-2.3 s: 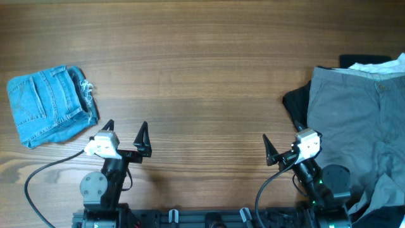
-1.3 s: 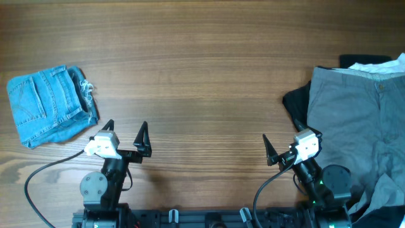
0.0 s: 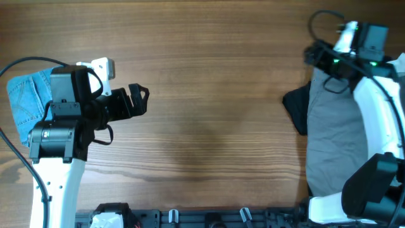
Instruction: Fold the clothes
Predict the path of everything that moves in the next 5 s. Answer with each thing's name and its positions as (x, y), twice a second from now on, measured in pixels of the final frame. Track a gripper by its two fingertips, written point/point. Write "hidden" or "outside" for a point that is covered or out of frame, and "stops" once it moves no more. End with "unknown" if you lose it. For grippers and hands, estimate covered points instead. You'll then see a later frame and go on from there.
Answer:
grey shorts: (362, 136) (362, 136) (362, 136) (330, 117) (269, 111) (269, 111) (269, 111) (243, 106) (195, 93) (185, 86) (192, 85)
robot's left gripper: (115, 97)/(147, 92) (116, 95)/(148, 90) (116, 94)/(148, 89) (111, 89)/(144, 86) (77, 83)/(120, 81) (177, 49)/(198, 52) (207, 70)/(228, 75) (220, 76)/(220, 77) (103, 52)/(123, 41) (92, 72)/(119, 60) (96, 129)/(120, 112)
robot's right gripper: (308, 51)/(330, 63) (308, 71)/(328, 82) (319, 80)/(319, 80) (301, 23)/(301, 23) (166, 95)/(186, 84) (248, 81)/(274, 82) (243, 87)/(270, 90) (242, 88)/(268, 92) (246, 88)/(272, 94) (257, 80)/(272, 83) (258, 91)/(259, 91)

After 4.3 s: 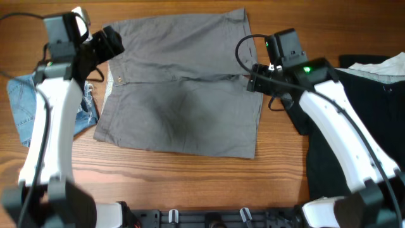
grey shorts: (182, 86) (189, 85) (197, 84) (196, 89) (193, 92) (191, 92) (190, 92) (189, 91) (187, 88) (201, 91) (191, 83)
robot's left gripper: (95, 50)/(120, 38) (93, 116)/(116, 101) (105, 139)/(125, 122) (122, 149)/(129, 143) (116, 151)/(116, 151) (116, 151)/(116, 151) (112, 146)/(112, 146) (111, 145)/(112, 144) (110, 149)/(110, 149) (108, 149)/(108, 149) (104, 99)/(105, 98)
robot's right gripper: (252, 82)/(274, 87) (249, 92)/(249, 93) (260, 80)/(273, 83) (262, 82)/(280, 87) (255, 89)/(255, 89) (280, 90)/(281, 90) (268, 142)/(280, 149) (252, 161)/(262, 168) (275, 141)/(275, 141) (297, 77)/(298, 77) (260, 19)/(263, 20)

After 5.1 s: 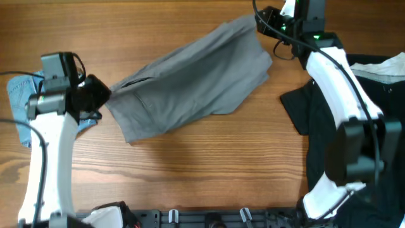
grey shorts: (189, 82) (188, 83) (188, 84) (196, 95) (202, 103) stops
robot's left gripper: (98, 98)/(106, 91) (105, 106)/(116, 98) (127, 123)/(135, 118) (123, 121)/(130, 117) (120, 122)/(127, 118) (115, 109)/(132, 103) (117, 69)/(138, 68) (124, 68)/(137, 67) (134, 72)/(134, 72) (120, 88)/(120, 88) (106, 86)/(119, 84)
robot's right gripper: (254, 16)/(269, 21) (262, 59)/(280, 63) (248, 73)/(264, 75) (264, 114)/(265, 114) (269, 76)/(291, 83) (268, 77)/(270, 77) (267, 73)/(268, 73) (267, 73)/(268, 73) (267, 74)/(268, 74) (265, 67)/(266, 67) (255, 62)/(281, 66)

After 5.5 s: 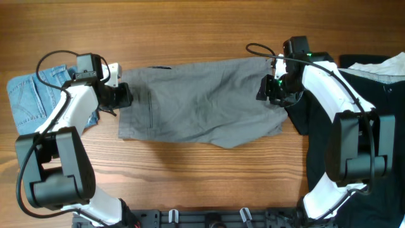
robot's left gripper: (124, 99)/(132, 97) (114, 74)/(131, 72) (131, 74)/(131, 74) (120, 89)/(120, 89) (110, 100)/(115, 99) (106, 97)/(117, 94) (108, 75)/(127, 72) (127, 74)/(127, 74) (126, 72)/(126, 72) (121, 66)/(121, 66) (122, 70)/(122, 70)
robot's right gripper: (257, 98)/(271, 101) (254, 76)/(273, 78) (254, 77)/(274, 79) (254, 77)/(274, 79) (256, 85)/(277, 88) (261, 93)/(285, 97) (260, 51)/(284, 51) (255, 63)/(277, 64) (259, 70)/(261, 70) (256, 63)/(278, 63) (265, 65)/(266, 65)

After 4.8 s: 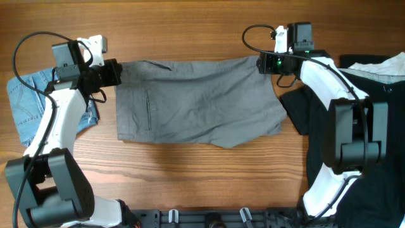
robot's left gripper: (121, 67)/(121, 67) (119, 80)/(119, 80) (104, 89)/(105, 89) (106, 93)/(116, 90) (118, 59)/(131, 58) (139, 67)/(146, 67) (134, 55)/(134, 55) (132, 55)/(132, 55) (132, 57)/(132, 57) (116, 87)/(116, 87) (112, 96)/(112, 96)
robot's right gripper: (258, 63)/(271, 64) (275, 60)/(276, 60) (279, 50)/(280, 50) (266, 52)/(280, 52) (267, 58)/(283, 59) (267, 59)/(283, 61) (272, 48)/(294, 50) (266, 64)/(273, 65) (273, 64)/(274, 64) (301, 57)/(302, 57) (286, 53)/(287, 53)

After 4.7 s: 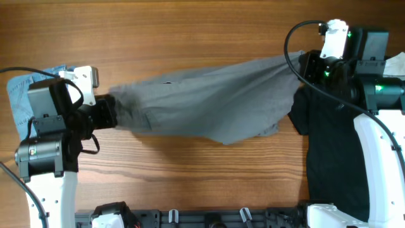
grey shorts: (209, 101) (202, 99) (199, 99) (199, 99) (198, 99) (196, 98) (195, 98) (196, 100) (197, 103) (199, 106) (197, 106)
robot's left gripper: (112, 100)/(112, 100) (109, 92)/(109, 92) (101, 83)/(112, 81) (118, 64)/(131, 64) (132, 76)/(132, 76) (121, 66)/(121, 66) (121, 67)/(121, 67) (121, 67)/(121, 67) (118, 87)/(119, 87) (112, 123)/(112, 123) (104, 116)/(105, 116)
robot's right gripper: (300, 59)/(300, 59) (274, 48)/(274, 48) (262, 47)/(282, 47) (259, 65)/(278, 67) (261, 57)/(278, 58) (258, 47)/(280, 48) (247, 57)/(262, 57) (252, 60)/(254, 60) (267, 48)/(268, 48) (278, 70)/(279, 70) (272, 62)/(273, 62)

